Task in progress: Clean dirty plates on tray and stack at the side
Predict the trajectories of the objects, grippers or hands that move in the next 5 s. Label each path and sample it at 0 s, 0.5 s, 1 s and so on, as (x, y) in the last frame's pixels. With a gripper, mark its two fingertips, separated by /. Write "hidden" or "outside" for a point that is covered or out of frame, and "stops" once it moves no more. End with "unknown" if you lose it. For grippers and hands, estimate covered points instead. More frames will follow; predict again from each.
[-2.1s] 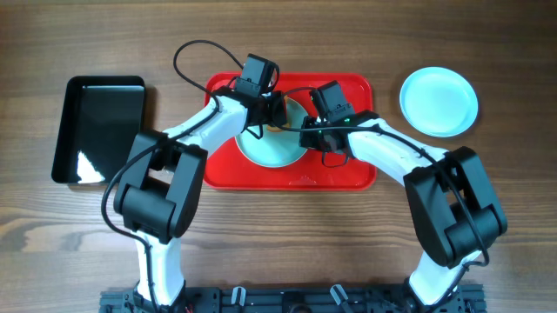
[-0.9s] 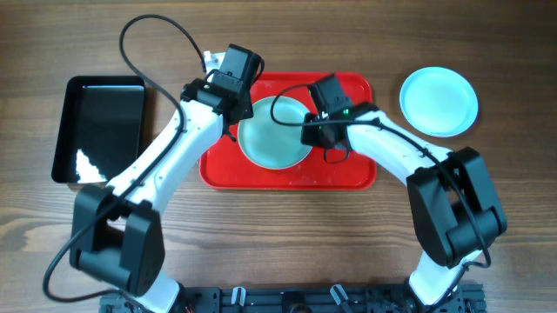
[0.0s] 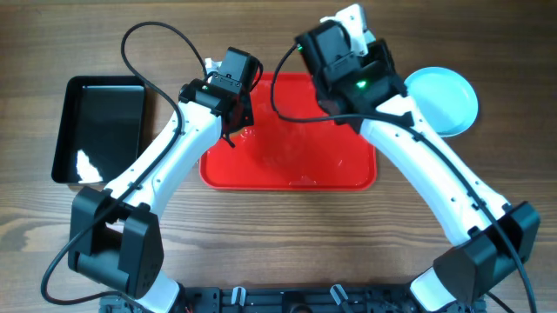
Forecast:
light blue plate: hidden (367, 56) (343, 75) (327, 98) (417, 57) (446, 75) (443, 84) (441, 93) (439, 101) stops
green and orange sponge: (234, 123) (234, 123) (234, 123) (235, 124) (236, 124) (237, 124) hidden hidden hidden (124, 118) (116, 139)
robot's left gripper: (228, 114)/(228, 114) (228, 114)/(228, 114) (229, 114)/(229, 114) (232, 114)/(232, 114) (233, 114)/(233, 114) (235, 114)/(235, 114) (235, 114)/(235, 114) (236, 113)/(236, 113) (186, 98)/(186, 98) (108, 110)/(108, 110) (109, 140)/(123, 127)
robot's right gripper: (380, 52)/(380, 52) (387, 48)/(387, 48) (361, 61)/(361, 61) (363, 77)/(363, 77) (462, 69)/(462, 69) (478, 100)/(478, 100) (462, 102)/(482, 123) (419, 83)/(438, 107) (327, 111)/(356, 126) (283, 138)/(318, 141) (285, 138)/(321, 140)

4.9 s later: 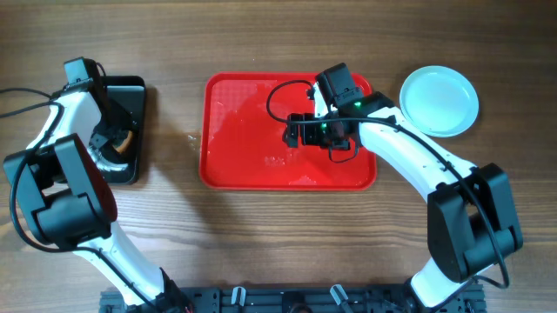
robot's left gripper: (110, 140)/(123, 128) (89, 117)/(106, 100) (94, 126)/(125, 91) stops
robot's right gripper: (285, 138)/(320, 140) (288, 136)/(325, 137) (335, 162)/(380, 160) (349, 182)/(392, 188) (340, 178)/(384, 186) (332, 159)/(373, 162) (351, 170)/(387, 162) (372, 166)/(407, 161) (409, 156)/(449, 161) (412, 158)/(461, 160) (412, 158)/(461, 160)

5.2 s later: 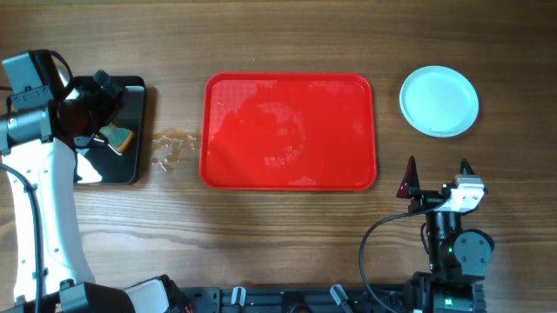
robot's left gripper: (96, 126)/(126, 91) (96, 126)/(126, 91) (96, 126)/(126, 91) (96, 126)/(126, 91) (96, 126)/(126, 91) (96, 126)/(126, 91) (104, 132)/(135, 98) (163, 149)/(197, 127) (164, 162)/(198, 143) (161, 171)/(196, 154) (163, 168)/(201, 162)

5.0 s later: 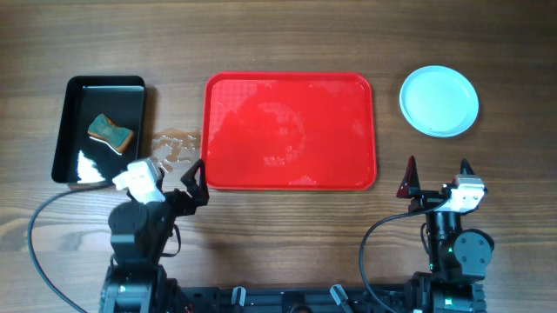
robot's left gripper: (163, 168)/(201, 162) (163, 161)/(205, 164) (153, 160)/(196, 161) (145, 163)/(188, 162) (143, 166)/(187, 165) (141, 166)/(187, 165) (140, 165)/(188, 166) (136, 166)/(184, 166) (132, 167)/(181, 165) stops

